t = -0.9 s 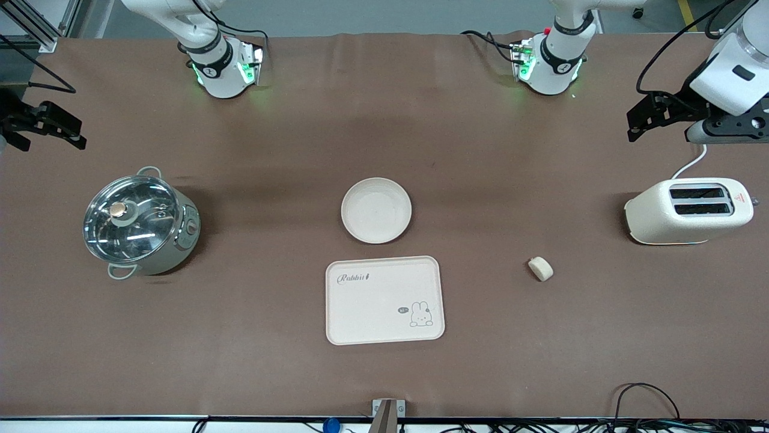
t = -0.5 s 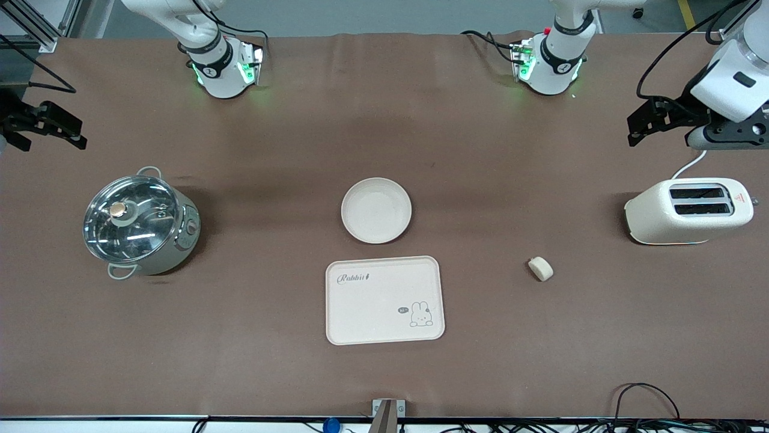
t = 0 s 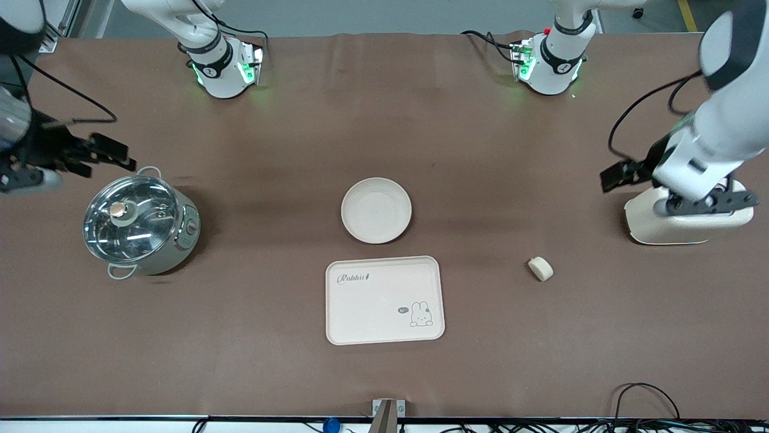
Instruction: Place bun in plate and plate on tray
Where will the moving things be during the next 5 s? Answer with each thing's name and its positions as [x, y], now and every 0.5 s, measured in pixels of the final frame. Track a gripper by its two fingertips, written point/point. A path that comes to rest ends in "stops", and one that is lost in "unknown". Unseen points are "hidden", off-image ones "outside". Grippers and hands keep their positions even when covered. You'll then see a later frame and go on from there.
small cream bun: [541, 268] [541, 268] [541, 268] [541, 268] [513, 263] hidden hidden hidden [388, 215] [405, 214] [406, 267]
round cream plate: [376, 210] [376, 210] [376, 210] [376, 210] [376, 210] [376, 210] [376, 210] [377, 210] [379, 210] [393, 209] [395, 261]
robot's left gripper: [604, 190]/[649, 185] [556, 243]/[591, 230] [538, 273]/[566, 256] [533, 280]/[553, 266] [500, 269]/[508, 262] [419, 238]/[426, 230] [381, 223]/[391, 213] [374, 235]/[395, 214] [477, 259]/[508, 238] [607, 242]/[654, 232] [670, 190]/[727, 186]
robot's right gripper: [95, 175]/[136, 169] [193, 219]/[228, 215] [253, 225]/[285, 222] [304, 216]/[334, 215] [319, 212]/[347, 210] [328, 209]/[348, 208] [332, 211]/[348, 210] [336, 212]/[347, 212] [344, 211]/[345, 211] [358, 206]/[359, 206] [367, 251]/[368, 252]

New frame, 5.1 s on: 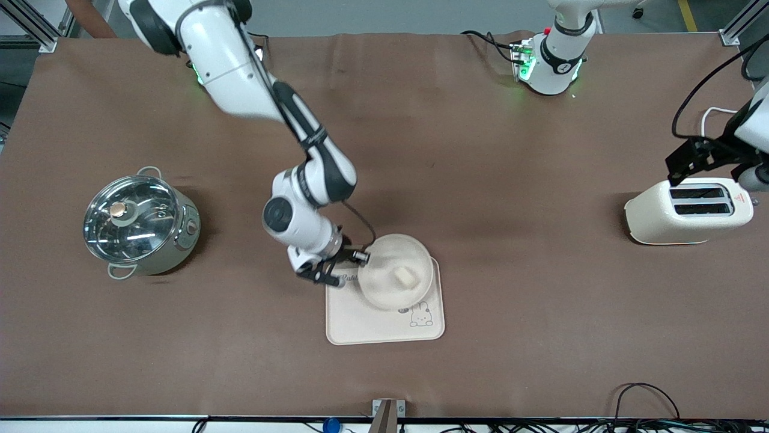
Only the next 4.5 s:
small cream bun: [406, 278] [387, 311] [391, 305] stops
round cream plate: [395, 272] [377, 303] [381, 297] stops
robot's left gripper: [675, 180]/[733, 176] [679, 136]/[736, 134] [656, 128]/[710, 129] [641, 136]/[694, 138] stops
robot's right gripper: [361, 265]/[362, 265] [344, 293]/[345, 293] [347, 290]/[348, 290] [344, 285]/[345, 285] [340, 280]/[354, 282] [312, 271]/[342, 278] [207, 249]/[240, 252] [125, 196]/[165, 196] [54, 155]/[102, 156] unknown

